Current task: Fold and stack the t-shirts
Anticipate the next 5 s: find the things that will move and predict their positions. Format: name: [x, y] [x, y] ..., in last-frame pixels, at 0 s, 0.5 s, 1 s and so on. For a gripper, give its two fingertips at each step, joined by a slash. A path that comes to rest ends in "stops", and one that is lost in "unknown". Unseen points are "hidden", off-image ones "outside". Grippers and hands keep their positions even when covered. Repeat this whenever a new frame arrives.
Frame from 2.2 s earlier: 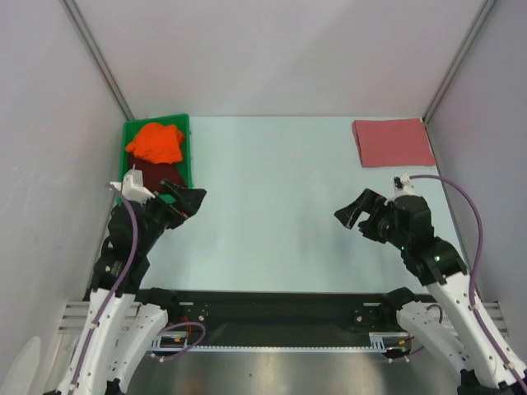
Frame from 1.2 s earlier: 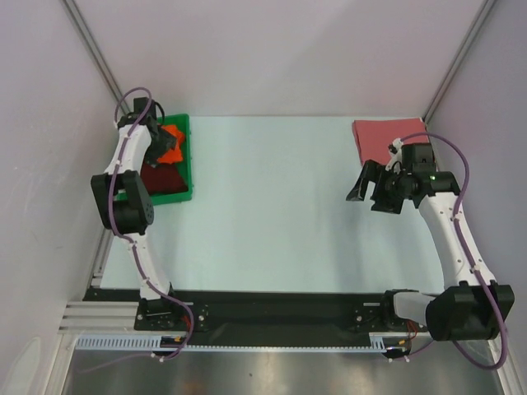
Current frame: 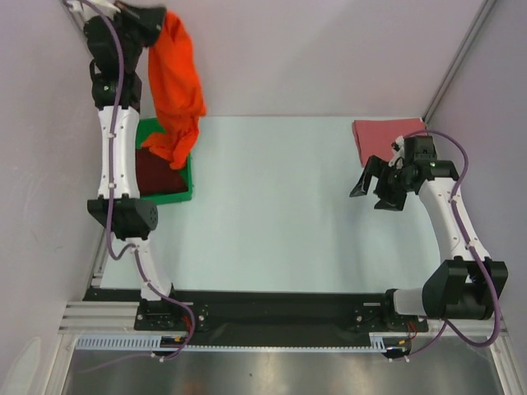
orange t-shirt: [175, 95] [256, 130] [269, 199] [270, 217] [270, 217] [270, 217] [293, 188] [327, 184] [337, 195] [339, 195] [336, 200]
robot's left gripper: [164, 9]/[164, 9] [248, 58]/[249, 58] [224, 201]/[249, 193] [193, 231]/[215, 226] [185, 233]/[204, 229] [184, 235]/[203, 231] [186, 231]/[205, 228] [204, 219]/[226, 218] [243, 221]/[268, 226] [266, 212]/[278, 213] [260, 160]/[260, 160]
robot's right gripper: [352, 195]/[375, 206] [347, 196]/[371, 206] [316, 239]/[341, 240] [283, 271]/[291, 269] [270, 294]/[283, 287] [278, 289]/[279, 288] [275, 194]/[275, 194] [408, 183]/[408, 183] [396, 199]/[396, 199] [392, 203]/[392, 203] [405, 190]/[405, 190]

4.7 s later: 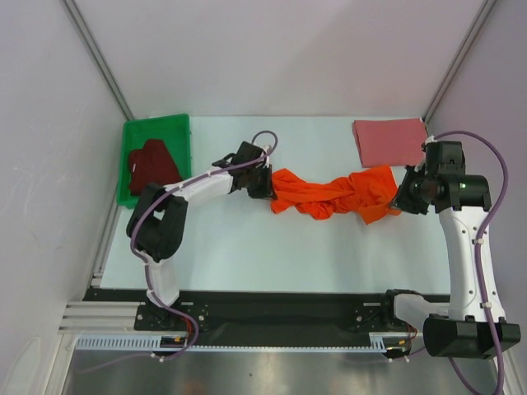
orange t-shirt: [341, 195] [332, 205] [323, 214] [313, 208] [306, 169] [311, 115] [304, 133] [303, 194] [319, 180] [320, 160] [318, 103]
robot's left gripper: [276, 199]/[276, 199] [207, 124]/[207, 124] [194, 167]/[194, 167] [206, 162]/[206, 162] [219, 91]/[219, 91] [212, 39]/[212, 39] [213, 75]/[213, 75] [214, 143]/[214, 143] [216, 129]/[216, 129] [220, 93]/[220, 93] [217, 32]/[217, 32]
robot's right gripper: [391, 205]/[391, 205] [435, 154]/[435, 154] [464, 164]/[464, 164] [448, 164]/[448, 164] [424, 116]/[424, 116] [454, 64]/[454, 64] [425, 114]/[425, 114] [415, 155]/[415, 155] [448, 125]/[448, 125] [440, 80]/[440, 80] [462, 32]/[462, 32]

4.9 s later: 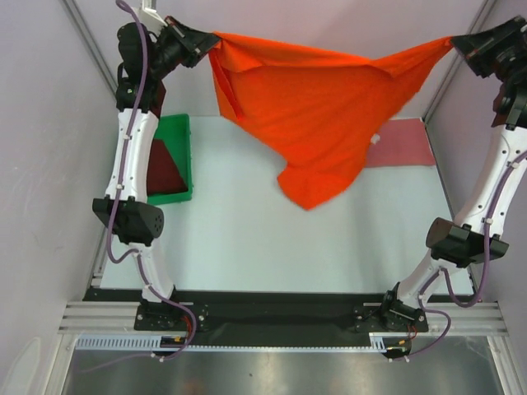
orange t-shirt: [318, 105] [317, 93] [305, 190] [304, 212] [303, 216] [302, 217] [302, 217] [307, 226] [311, 230] [311, 230] [315, 232]
robot's left gripper: [219, 36]/[219, 36] [229, 56]/[229, 56] [238, 203]/[238, 203] [236, 256]/[236, 256] [204, 261]/[226, 253] [214, 213]/[220, 211] [218, 204]/[221, 204] [215, 198]/[224, 195] [219, 195]/[237, 191] [226, 196]/[239, 193] [256, 212]/[256, 212]
robot's right gripper: [454, 39]/[454, 39] [433, 57]/[433, 57] [386, 218]/[386, 218] [385, 254]/[385, 254] [361, 268]/[374, 280] [360, 198]/[367, 201] [359, 209]/[359, 209] [372, 235]/[372, 235] [379, 227]/[387, 234] [354, 177]/[367, 184] [360, 190]/[373, 197]

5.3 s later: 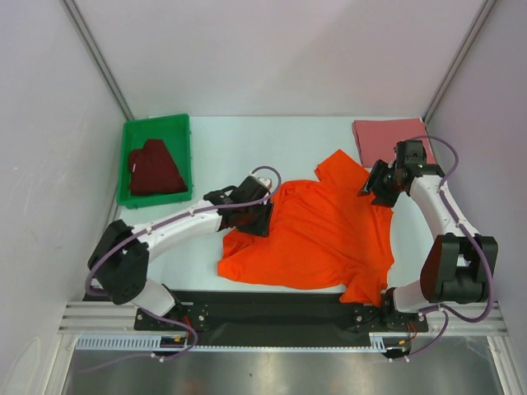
orange t-shirt: [318, 235] [318, 235] [318, 235] [318, 235] [318, 235] [317, 234] [317, 233] [316, 233] [315, 233] [314, 230] [313, 205]
robot's left gripper: [254, 230]/[267, 233] [248, 224]/[259, 225] [246, 232]/[260, 232] [246, 231]/[256, 232] [253, 225]/[255, 226] [248, 227]/[248, 227] [245, 223]/[245, 223] [242, 219]/[242, 219] [237, 215]/[237, 215] [229, 214]/[229, 214] [211, 176]/[211, 176]
robot's right gripper: [359, 194]/[372, 202] [357, 197]/[370, 205] [356, 195]/[368, 203] [354, 195]/[367, 203] [348, 197]/[362, 204] [350, 162]/[362, 166] [337, 140]/[346, 141] [338, 146]/[346, 146] [338, 151]/[345, 151] [344, 148]/[344, 148] [392, 86]/[392, 86]

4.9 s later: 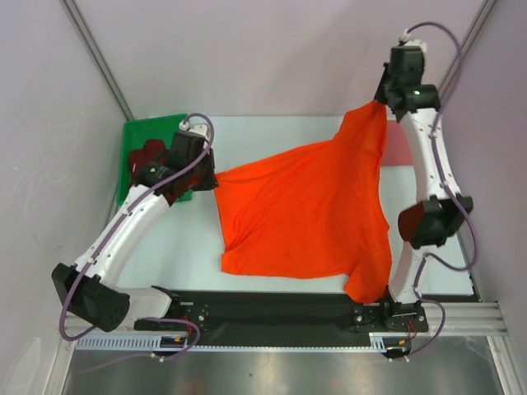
orange t-shirt: [314, 210] [314, 179] [353, 232] [304, 280] [299, 256] [301, 220] [306, 193] [319, 161] [315, 158] [282, 206] [294, 196]
robot's left gripper: [214, 181]/[214, 181] [174, 157]/[174, 157] [91, 180]/[91, 180] [163, 149]/[163, 149] [228, 162]/[228, 162] [236, 129]/[236, 129] [239, 127]/[239, 127] [207, 59]/[207, 59] [116, 81]/[116, 81] [171, 90]/[171, 90] [218, 108]/[218, 108]
robot's right gripper: [384, 95]/[384, 95] [455, 78]/[455, 78] outside [469, 135]/[469, 135] [387, 169]/[387, 169] [386, 143]/[386, 143] [390, 126]/[390, 126] [434, 83]/[434, 83] outside [422, 123]/[422, 123] [401, 127]/[401, 127]

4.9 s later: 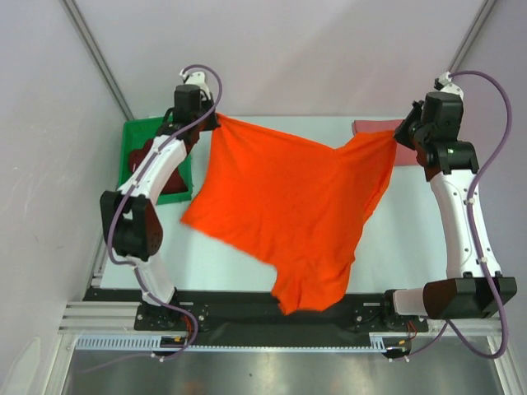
orange t-shirt: [291, 202] [304, 171] [295, 144] [287, 191] [278, 239] [294, 226] [296, 218] [293, 223] [288, 229] [285, 232] [285, 233]
robot's left gripper: [215, 116]/[215, 116] [218, 94]/[218, 94] [129, 60]/[129, 60] [65, 88]/[65, 88] [221, 132]/[221, 132] [249, 121]/[249, 121] [247, 130]/[247, 130] [237, 138]/[237, 138] [234, 148]/[234, 148] [226, 157]/[227, 157] [214, 155]/[227, 153]
robot's right gripper: [400, 129]/[400, 129] [403, 113]/[403, 113] [471, 125]/[471, 125] [495, 177]/[495, 177] [400, 166]/[400, 166] [398, 168]/[398, 168] [387, 161]/[387, 161] [375, 183]/[375, 183] [375, 211]/[375, 211] [363, 235]/[363, 235] [361, 225]/[373, 235]

